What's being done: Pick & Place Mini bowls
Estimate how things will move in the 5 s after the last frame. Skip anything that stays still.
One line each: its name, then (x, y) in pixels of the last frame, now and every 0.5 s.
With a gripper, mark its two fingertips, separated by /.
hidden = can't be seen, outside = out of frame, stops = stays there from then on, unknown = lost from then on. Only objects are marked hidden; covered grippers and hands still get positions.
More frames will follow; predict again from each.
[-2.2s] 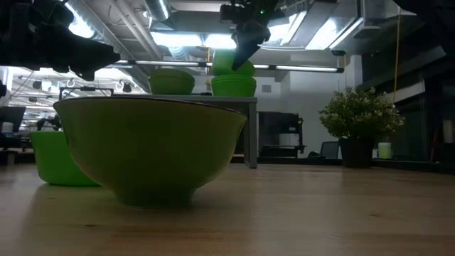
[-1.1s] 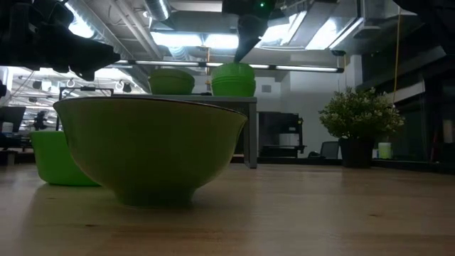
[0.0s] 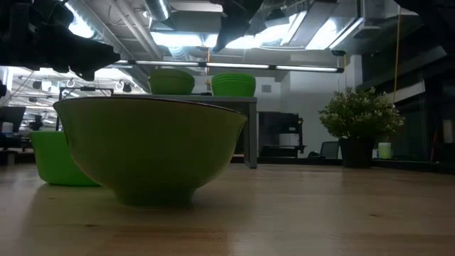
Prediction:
olive green ceramic bowl: (150, 151) (150, 151) (150, 151) (150, 151) (150, 151) (151, 150) (164, 146) (202, 139) (196, 119) (175, 76) (154, 26)
robot's right gripper: (215, 53)/(215, 53) (203, 32)/(203, 33) outside outside outside/(203, 21) (245, 83)/(211, 84) (235, 157)/(207, 135) (225, 145)/(222, 143) (214, 123)/(213, 123) (148, 24)/(148, 25) outside

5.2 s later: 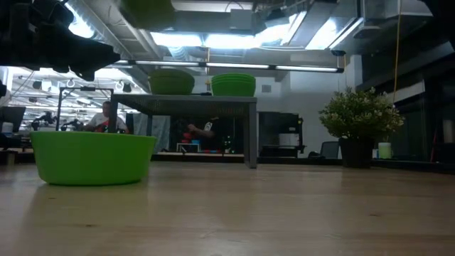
olive green ceramic bowl: (146, 6) (160, 23) (174, 39) (188, 55) (183, 61) (179, 65) (179, 68) (176, 71) (173, 75) stops
robot's right gripper: outside (173, 24)/(174, 24) (183, 32)/(184, 32) (183, 51)/(183, 51) (177, 59)/(177, 58) (176, 62)/(177, 62) (178, 67)/(178, 67) (177, 68)/(177, 68) (176, 52)/(177, 52) (175, 50)/(176, 50) (180, 73)/(181, 73)

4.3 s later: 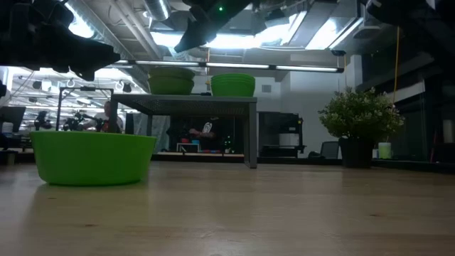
bright green plastic bowl: (93, 159) (93, 159) (93, 159) (93, 159) (93, 159) (93, 159) (93, 159) (93, 154) (90, 132) (102, 47) (135, 33)
robot's right gripper: (176, 51)/(177, 51) (177, 60)/(178, 61) (175, 69)/(176, 69) (167, 62)/(175, 68) (150, 41)/(159, 51) (113, 18)/(123, 37) (62, 99)/(79, 104) (62, 154)/(73, 151) (69, 117)/(69, 117) (86, 20)/(87, 21) outside

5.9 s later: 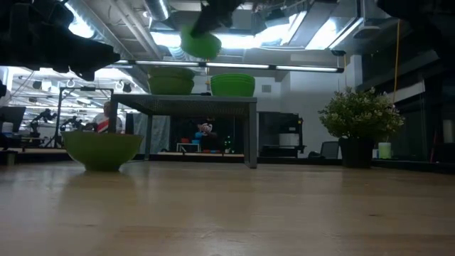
bright green plastic bowl: (200, 43) (227, 62) (237, 66) (234, 74) (232, 78) stops
robot's right gripper: (193, 37)/(193, 37) (216, 58)/(217, 58) (226, 64)/(226, 64) (220, 70)/(220, 70) (218, 72)/(222, 74) (215, 66)/(223, 69) (213, 48)/(220, 50) (205, 15)/(211, 20) outside outside/(159, 11) (156, 14)/(169, 40)

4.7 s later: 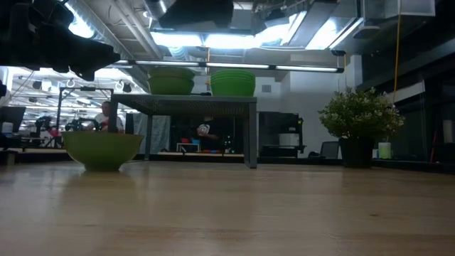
olive green ceramic bowl: (102, 151) (102, 151) (102, 151) (102, 151) (102, 151) (102, 151) (102, 151) (101, 151) (116, 137) (138, 108) (155, 61)
robot's left gripper: (119, 57)/(113, 51) (119, 57)/(113, 51) (116, 56)/(109, 44) (106, 57)/(94, 48) (123, 58)/(113, 50) (103, 90)/(91, 85) (91, 130)/(77, 130) (93, 152)/(84, 156) (100, 144)/(100, 144) (134, 110)/(134, 110) (148, 65)/(148, 65)
robot's right gripper: (151, 0)/(162, 25) (156, 24)/(171, 48) (154, 26)/(175, 54) (154, 26)/(177, 55) (247, 79)/(260, 97) (345, 113)/(342, 124) (330, 129)/(331, 136) (310, 122)/(311, 127) (316, 125)/(311, 127) (334, 125)/(315, 129) (305, 116)/(294, 119)

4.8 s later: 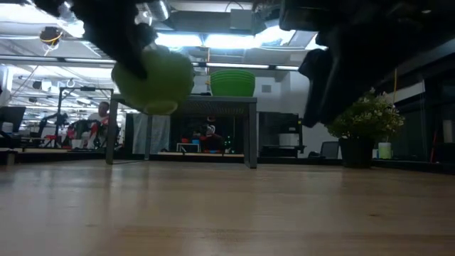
olive green ceramic bowl: (153, 81) (159, 30) (166, 12) (170, 52) (172, 65) (171, 68) stops
robot's left gripper: (147, 81)/(147, 81) (163, 27)/(163, 27) (174, 8)/(174, 8) (177, 56)/(177, 56) (174, 67)/(174, 66) (173, 66)/(175, 65) (184, 12)/(185, 7) outside outside outside outside
robot's right gripper: (321, 122)/(306, 125) (300, 119)/(290, 121) (277, 124)/(275, 124) (264, 127)/(271, 129) (263, 129)/(270, 130) (259, 130)/(268, 131) (259, 130)/(267, 131) (263, 130)/(266, 133) (262, 125)/(265, 133) (262, 122)/(269, 133) (268, 120)/(273, 132)

